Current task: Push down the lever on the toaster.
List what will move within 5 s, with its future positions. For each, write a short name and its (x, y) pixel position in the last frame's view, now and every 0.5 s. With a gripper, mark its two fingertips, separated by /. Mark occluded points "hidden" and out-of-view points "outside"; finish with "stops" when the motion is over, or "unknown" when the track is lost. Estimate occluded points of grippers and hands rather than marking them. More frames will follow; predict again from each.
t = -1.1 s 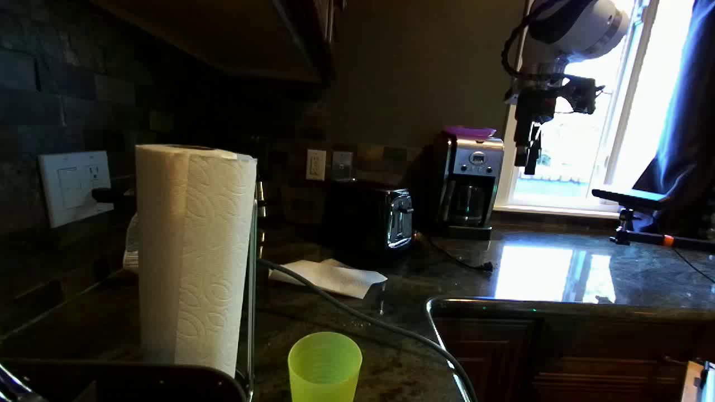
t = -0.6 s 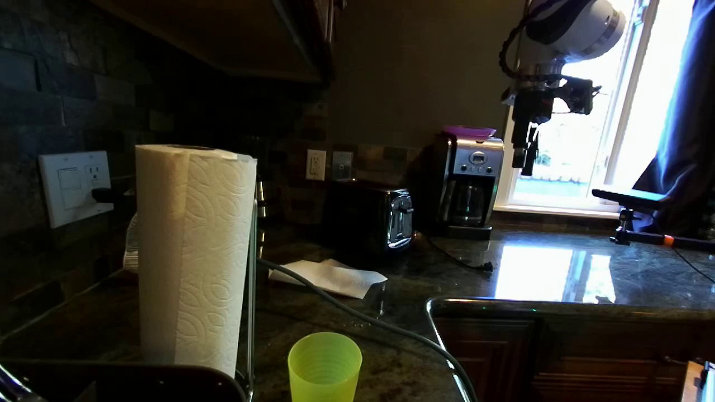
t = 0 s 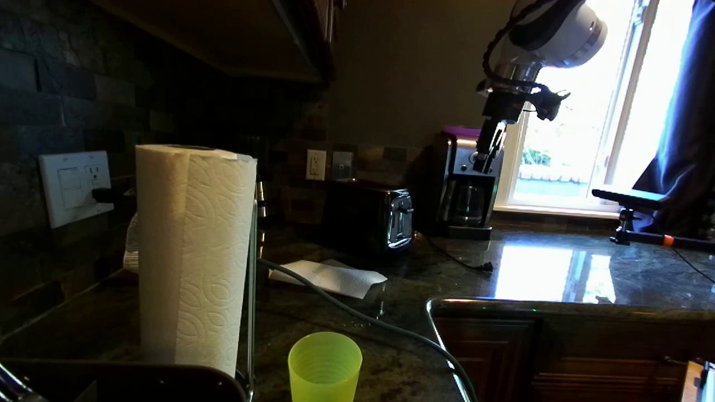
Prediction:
toaster lever: (407, 210) (407, 210) (407, 210) (407, 210) (407, 210) (407, 210) (407, 210) (407, 210) (407, 210) (406, 217) (405, 227)
gripper: (483, 173)/(478, 172) (454, 185)/(452, 186) (436, 193)/(436, 193) (423, 200)/(423, 200) (413, 201)/(412, 201) (409, 204)/(408, 204) (405, 208)/(405, 208) (405, 208)/(405, 209) (404, 206)/(404, 206) (406, 208)/(405, 208) (409, 223)/(409, 223)

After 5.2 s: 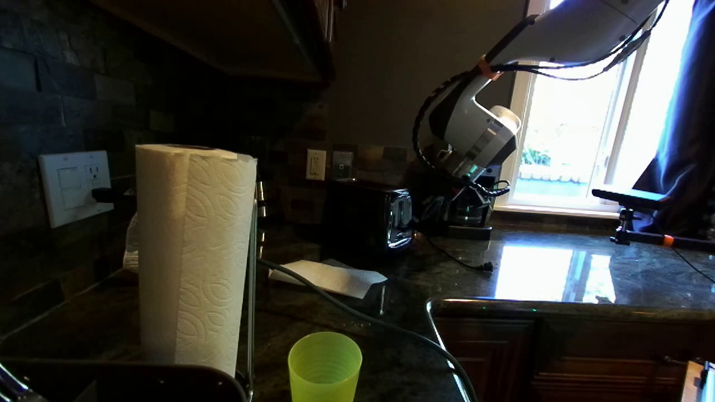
toaster lever: (404, 231) (404, 234) (404, 235) (404, 234) (404, 233) (405, 230) (406, 216) (407, 210) stops
gripper: (410, 228)/(410, 229) (410, 231)/(410, 231) (411, 234)/(410, 234) (410, 234)/(410, 234) (410, 232)/(410, 232) (410, 229)/(410, 229) (410, 213)/(410, 213) (430, 210)/(430, 210) (449, 210)/(449, 210) (460, 203)/(451, 204) (471, 185)/(454, 184)

